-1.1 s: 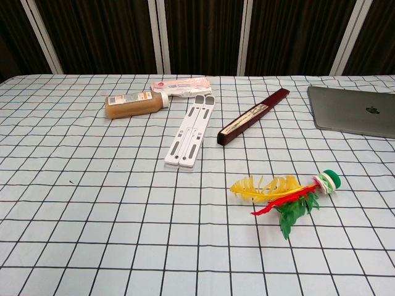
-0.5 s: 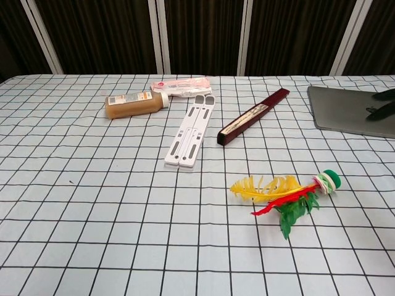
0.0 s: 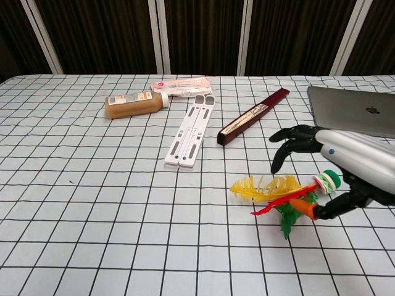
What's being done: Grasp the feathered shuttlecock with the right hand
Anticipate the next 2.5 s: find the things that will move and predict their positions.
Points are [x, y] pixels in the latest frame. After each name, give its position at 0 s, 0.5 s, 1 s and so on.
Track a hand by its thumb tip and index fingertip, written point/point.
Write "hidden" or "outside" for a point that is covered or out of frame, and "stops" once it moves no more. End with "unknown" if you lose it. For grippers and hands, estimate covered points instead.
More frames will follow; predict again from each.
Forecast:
colorful feathered shuttlecock: [291, 195] [291, 195] [292, 197] [292, 198] [289, 192] [319, 150]
right five-fingered robot hand: [290, 202]/[273, 172] [277, 220]/[265, 198] [270, 224]/[267, 210] [265, 218]/[264, 214] [264, 192]/[265, 188] [327, 113]/[328, 108]

